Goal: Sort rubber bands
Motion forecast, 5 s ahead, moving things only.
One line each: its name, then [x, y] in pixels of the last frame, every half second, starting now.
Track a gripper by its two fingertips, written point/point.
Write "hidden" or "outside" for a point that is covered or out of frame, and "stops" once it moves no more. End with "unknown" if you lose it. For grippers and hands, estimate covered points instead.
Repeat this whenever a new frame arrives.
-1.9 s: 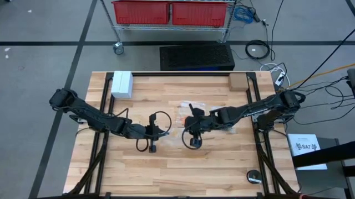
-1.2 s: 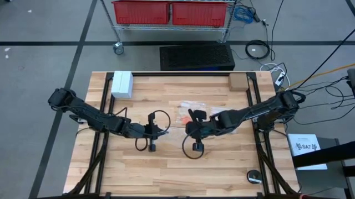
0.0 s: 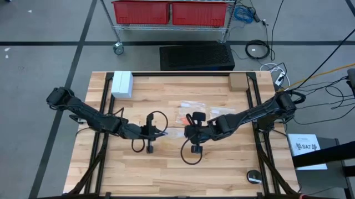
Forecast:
robot's right gripper: [187, 133]/[187, 133] [190, 137]/[191, 131] [195, 158]/[196, 151] [192, 161]/[193, 154] [192, 157]/[192, 157] [181, 155]/[181, 155] [170, 142]/[170, 142] [167, 133]/[167, 133] [166, 129]/[166, 129] [169, 129]/[169, 129] [173, 133]/[173, 133]

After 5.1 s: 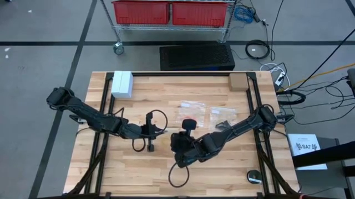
clear zip bag: [179, 133] [178, 133] [178, 133] [177, 132] [174, 129] [170, 124] [168, 120] stops
robot's left gripper: [167, 131]/[167, 131] [167, 132]/[167, 132] [167, 133]/[167, 133] [167, 132]/[167, 132] [167, 130]/[167, 130] [160, 122]/[160, 122] [156, 118]/[156, 118] stops
robot's right gripper: [174, 133]/[174, 133] [174, 130]/[174, 130] [172, 137]/[173, 132] [182, 134]/[183, 127] [196, 142]/[196, 139] [176, 151]/[176, 151] [166, 146]/[167, 138] [165, 145]/[167, 135] [171, 148]/[171, 148] [167, 151]/[167, 151] [165, 131]/[165, 131]

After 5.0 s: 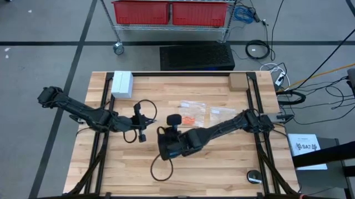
clear zip bag: [168, 121] [168, 122] hidden hidden [166, 124] [167, 126] [167, 126] [168, 129] [165, 130] stops
robot's left gripper: [156, 120]/[156, 120] [156, 121]/[156, 121] [156, 121]/[156, 121] [157, 123]/[157, 123] [157, 123]/[157, 123] [156, 124]/[156, 124] [156, 125]/[156, 125] [158, 126]/[158, 126] [157, 130]/[157, 130] [158, 130]/[158, 134] [157, 131]/[157, 133]
robot's right gripper: [165, 131]/[165, 131] [164, 119]/[164, 119] [163, 118]/[163, 118] [166, 122]/[166, 117] [167, 119]/[167, 113] [180, 127]/[180, 122] [177, 131]/[178, 126] [174, 129]/[174, 129] [179, 126]/[179, 126] stops

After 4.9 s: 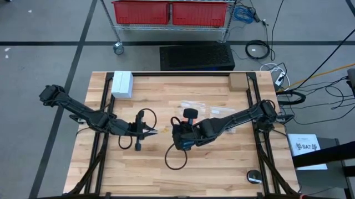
clear zip bag: [163, 130] [162, 130] [161, 128] [159, 129] [158, 136] [158, 144] [157, 152] [157, 155] [157, 155] [157, 153] [155, 142]
yellow rubber band: [165, 130] [165, 130] [165, 129] [161, 131] [159, 137] [158, 143] [158, 149] [158, 151] [159, 151] [159, 149] [158, 140]
robot's left gripper: [158, 130]/[158, 134] [158, 132]/[158, 132] [157, 128]/[157, 128] [153, 125]/[153, 125] [149, 134]/[149, 134] [151, 143]/[150, 147] [148, 152]/[147, 153] [149, 151]/[146, 157] [148, 148]/[147, 148] [150, 148]/[150, 148] [149, 142]/[149, 142]
robot's right gripper: [178, 126]/[178, 126] [175, 126]/[175, 126] [176, 123]/[176, 123] [190, 129]/[190, 129] [184, 148]/[184, 148] [176, 151]/[176, 151] [176, 154]/[176, 152] [172, 145]/[172, 144] [167, 134]/[166, 134] [159, 138]/[159, 138] [164, 125]/[164, 125]

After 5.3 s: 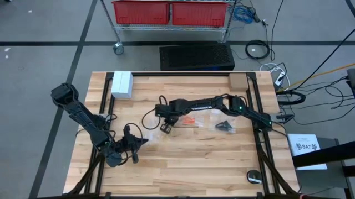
clear zip bag: [154, 134] [154, 138] [155, 144] [157, 149] [159, 151] [161, 154] [160, 152] [160, 145] [159, 142] stops
yellow rubber band: [156, 134] hidden hidden [158, 151] hidden hidden [161, 156] hidden hidden hidden hidden
robot's right gripper: [171, 123]/[171, 123] [172, 132]/[172, 132] [170, 149]/[170, 149] [170, 164]/[170, 164] [154, 151]/[156, 146] [156, 147]/[157, 141] [159, 144]/[159, 143] [162, 140]/[162, 140] [161, 138]/[161, 138] [161, 138]/[161, 138] [156, 140]/[157, 137]

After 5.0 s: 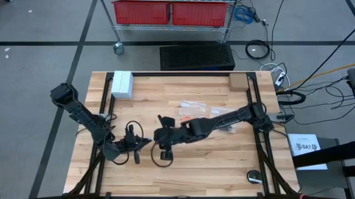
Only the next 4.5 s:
clear zip bag: [159, 142] [159, 142] [159, 142] [159, 141] [159, 141] [159, 141] [159, 141] [159, 141] [159, 138] [159, 132]
yellow rubber band: hidden hidden hidden hidden [160, 144] [160, 144] [160, 144] [160, 144] [161, 141] [160, 134]
robot's left gripper: [152, 140]/[152, 140] [152, 141]/[152, 141] [153, 139]/[153, 139] [153, 139]/[153, 139] [152, 139]/[152, 139] [151, 139]/[151, 139] [151, 139]/[151, 139] [152, 141]/[152, 142] [150, 130]/[152, 136] [146, 119]/[150, 124]
robot's right gripper: [156, 140]/[157, 137] [153, 141]/[153, 135] [152, 142]/[153, 136] [153, 138]/[153, 138] [162, 139]/[162, 138] [173, 139]/[173, 139] [177, 139]/[177, 138] [178, 143]/[178, 133] [179, 138]/[180, 128] [179, 128]/[180, 118]

